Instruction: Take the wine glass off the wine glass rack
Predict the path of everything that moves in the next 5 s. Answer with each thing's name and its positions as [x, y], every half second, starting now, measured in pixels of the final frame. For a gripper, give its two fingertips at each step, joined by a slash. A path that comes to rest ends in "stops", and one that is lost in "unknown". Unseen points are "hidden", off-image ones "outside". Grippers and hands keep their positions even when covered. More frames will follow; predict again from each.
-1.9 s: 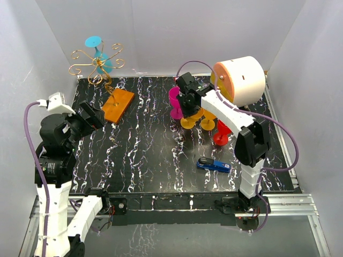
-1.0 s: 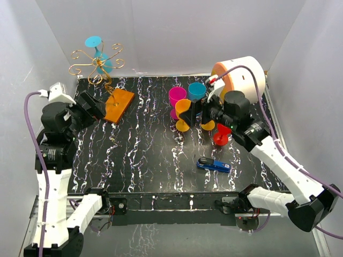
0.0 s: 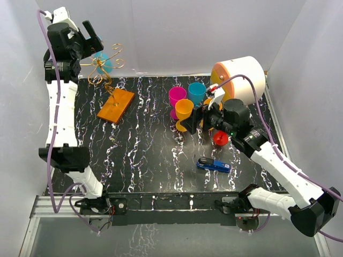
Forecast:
robot's left gripper: [78, 48]/[98, 40] [69, 47]/[82, 35] [80, 46]/[83, 31] [85, 45]/[85, 30] [88, 50]/[88, 38] [87, 47]/[87, 40] [87, 48]/[87, 39] [90, 47]/[90, 43] [89, 45]/[89, 44] [89, 43]/[89, 42] [90, 38]/[90, 38]

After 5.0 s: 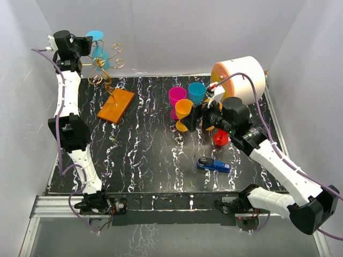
light blue wine glass: [99, 52] [100, 52] [102, 53] [91, 48] [78, 42] [74, 30] [97, 14] [126, 26] [137, 57] [138, 75] [140, 81]
robot's left gripper: [91, 38]/[91, 37] [96, 40]/[96, 39] [94, 40]/[94, 39] [86, 39]/[85, 38] [69, 35]/[69, 35] [63, 17]/[63, 16] [73, 2]/[73, 1] [119, 12]/[119, 12] [115, 52]/[115, 52] [113, 72]/[113, 72] [114, 78]/[113, 78]
robot's right gripper: [181, 119]/[197, 113] [181, 120]/[197, 113] [181, 120]/[197, 113] [181, 119]/[197, 113] [182, 119]/[197, 112] [181, 119]/[197, 113] [177, 118]/[192, 113] [169, 100]/[182, 97] [166, 80]/[172, 78] [161, 81]/[158, 78] [160, 83]/[158, 82]

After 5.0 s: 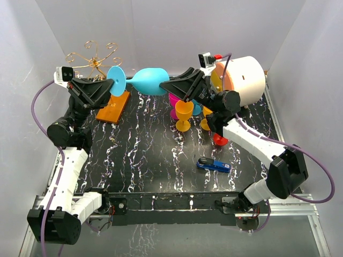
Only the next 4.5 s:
light blue wine glass: [140, 81] [148, 85] [154, 88] [164, 96] [174, 105] [187, 130] [197, 125] stops
robot's left gripper: [114, 79]/[113, 78] [116, 81]/[115, 81] [131, 92]/[120, 85] [130, 99]/[128, 93] [116, 108]/[126, 101] [106, 114]/[121, 107] [105, 117]/[121, 111] [105, 117]/[120, 112] [105, 114]/[121, 108] [102, 94]/[119, 90]
robot's right gripper: [160, 83]/[158, 82] [164, 85]/[164, 85] [167, 89]/[167, 89] [174, 91]/[174, 91] [181, 105]/[181, 105] [184, 130]/[184, 129] [191, 121]/[192, 121] [191, 123]/[192, 123] [187, 121]/[197, 118] [199, 98]/[220, 93]

